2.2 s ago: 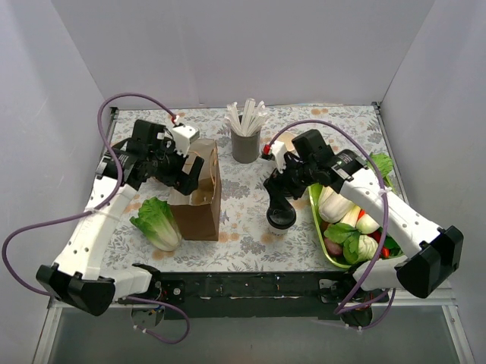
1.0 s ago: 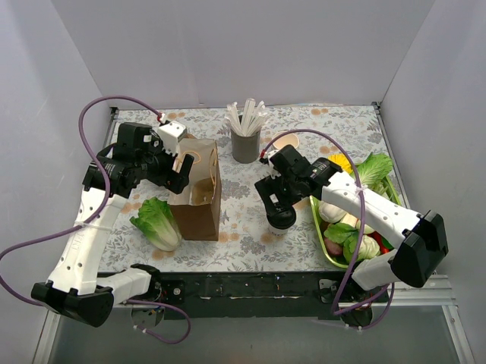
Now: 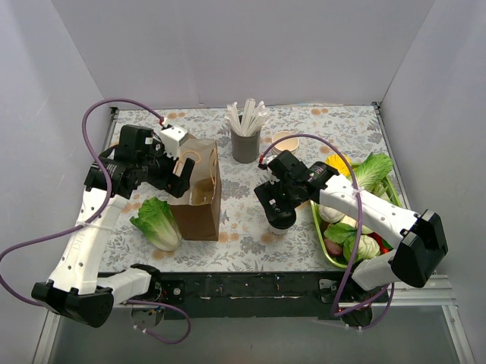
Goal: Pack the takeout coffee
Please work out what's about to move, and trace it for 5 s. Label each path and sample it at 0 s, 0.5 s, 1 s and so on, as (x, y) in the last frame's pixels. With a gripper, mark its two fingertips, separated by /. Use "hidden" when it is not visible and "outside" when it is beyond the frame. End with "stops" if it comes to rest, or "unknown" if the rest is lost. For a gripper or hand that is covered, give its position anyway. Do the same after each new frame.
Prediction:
brown paper bag: (197, 191) (197, 191) (197, 191) (197, 191) (197, 191) (197, 191) (197, 191) (197, 191) (197, 191) (204, 201) (209, 201)
white coffee cup with black lid: (280, 219) (282, 218) (280, 220) (281, 221) (282, 223) (279, 220) (276, 215) (272, 209) (268, 143) (263, 130) (258, 141)
robot's left gripper: (163, 171)/(189, 186) (164, 174)/(189, 188) (165, 174)/(190, 189) (167, 176)/(191, 190) (167, 176)/(192, 191) (168, 175)/(192, 190) (169, 158)/(195, 173) (157, 159)/(186, 172) (176, 170)/(190, 176) (191, 175)/(192, 176) (202, 172)/(203, 173)
robot's right gripper: (268, 217)/(290, 204) (270, 217)/(291, 204) (270, 219)/(290, 204) (272, 222)/(290, 206) (273, 223)/(289, 207) (275, 231)/(286, 212) (278, 235)/(287, 215) (273, 215)/(281, 192) (268, 152)/(283, 128) (267, 138)/(282, 113) (262, 149)/(269, 118)

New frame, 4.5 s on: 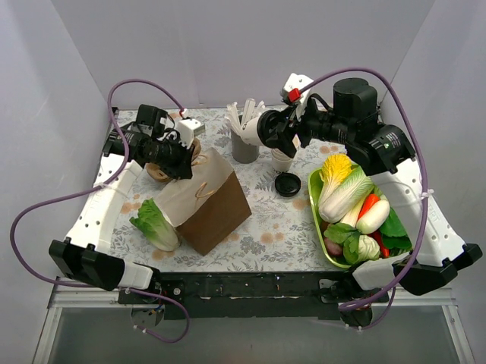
brown paper bag: (204, 202) (209, 201) (214, 201) (215, 201) (216, 205) (231, 230) (229, 220) stops
white coffee cup with black lid: (263, 130) (258, 142) (253, 154) (240, 161) (236, 199) (257, 228) (245, 219) hidden hidden hidden hidden
robot's left gripper: (191, 175)/(192, 176) (202, 172)/(204, 173) (203, 152)/(219, 165) (188, 158)/(207, 172) (183, 161)/(204, 173) (200, 179)/(216, 192) (208, 184)/(223, 194) (212, 184)/(225, 193) (215, 192)/(228, 199) (217, 195)/(229, 201) (210, 193)/(223, 198)
robot's right gripper: (267, 139)/(281, 114) (262, 149)/(269, 119) (262, 163)/(264, 133) (247, 170)/(243, 141) (248, 204)/(235, 178) (273, 237)/(257, 212) (257, 230)/(241, 206) (252, 229)/(235, 207) (253, 225)/(238, 204) (249, 222)/(235, 200) (244, 219)/(231, 198)

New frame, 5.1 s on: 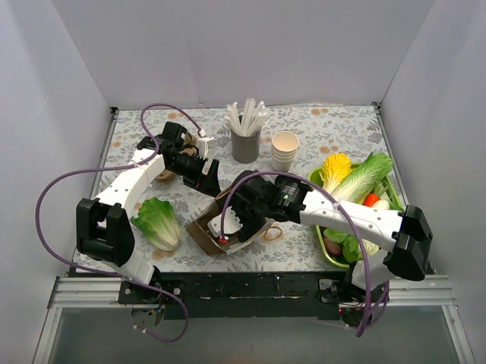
brown paper bag: (228, 221) (232, 219) (237, 218) (246, 223) (249, 225) (247, 223) (247, 222) (250, 222) (250, 222) (247, 218) (246, 217)
robot's left gripper: (209, 191)/(222, 197) (208, 186)/(222, 191) (209, 165)/(223, 171) (208, 159)/(222, 166) (207, 160)/(221, 169) (207, 160)/(221, 169) (209, 165)/(222, 173) (209, 170)/(222, 179) (211, 170)/(223, 179) (211, 165)/(221, 179) (215, 179)/(224, 187)
robot's right gripper: (244, 219)/(231, 198) (249, 216)/(235, 196) (254, 212)/(240, 193) (268, 219)/(251, 201) (270, 221)/(253, 204) (269, 221)/(253, 203) (268, 222)/(252, 201) (269, 224)/(253, 201) (267, 221)/(253, 197) (264, 217)/(253, 192) (263, 212)/(253, 185)

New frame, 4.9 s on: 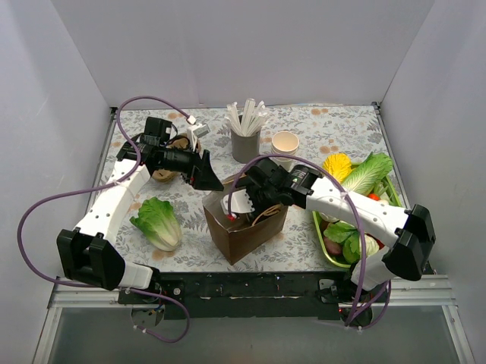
robot's left gripper: (214, 179)/(224, 188) (216, 179)/(225, 187) (216, 175)/(225, 185) (217, 153)/(226, 165) (197, 118)/(218, 127) (186, 120)/(208, 128) (184, 119)/(205, 126) (184, 119)/(205, 126) (185, 126)/(206, 133) stops
robot's right gripper: (263, 213)/(253, 186) (259, 209)/(252, 181) (253, 196)/(250, 165) (243, 161)/(250, 129) (271, 102)/(281, 94) (268, 102)/(275, 99) (264, 104)/(270, 102) (264, 103)/(268, 102) (264, 105)/(264, 105) (263, 91)/(263, 91) (260, 99)/(267, 97)

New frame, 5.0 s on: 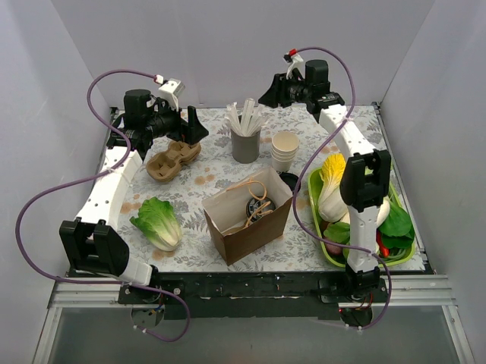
white paper-wrapped straw: (251, 125) (251, 125) (251, 125) (251, 120) (253, 84) (263, 135) (255, 177) (249, 184) (253, 179) stops
robot's left gripper: (188, 124)/(208, 131) (189, 125)/(209, 132) (189, 126)/(209, 132) (189, 125)/(209, 132) (183, 120)/(204, 129) (181, 128)/(204, 141) (168, 132)/(193, 146) (155, 132)/(182, 146) (157, 136)/(183, 150) (160, 137)/(185, 151) (163, 139)/(187, 152)
robot's right gripper: (260, 100)/(267, 98) (261, 105)/(266, 104) (263, 108)/(263, 108) (263, 99)/(263, 99) (274, 61)/(274, 61) (288, 111)/(288, 111) (283, 163)/(283, 163) (274, 160)/(281, 132) (275, 156)/(288, 132) (290, 176)/(301, 166) (276, 162)/(286, 156)

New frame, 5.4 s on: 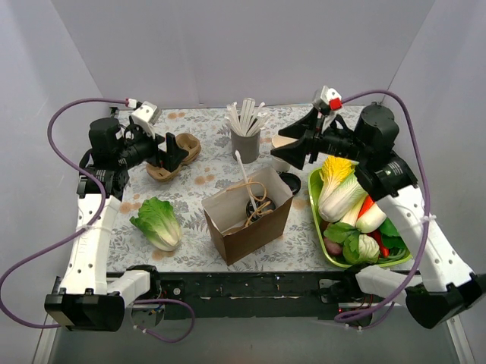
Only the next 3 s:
white paper-wrapped straw: (246, 181) (246, 182) (245, 182) (245, 179) (248, 140) (235, 153) (227, 190)
robot's left gripper: (165, 139)/(188, 151) (171, 138)/(193, 148) (179, 121)/(198, 132) (170, 125)/(192, 137) (171, 132)/(193, 144) stops
robot's right gripper: (271, 149)/(279, 131) (279, 167)/(294, 147) (259, 172)/(263, 152) (231, 163)/(231, 163) (233, 116)/(233, 116) (222, 121)/(222, 121) (224, 126)/(240, 104)

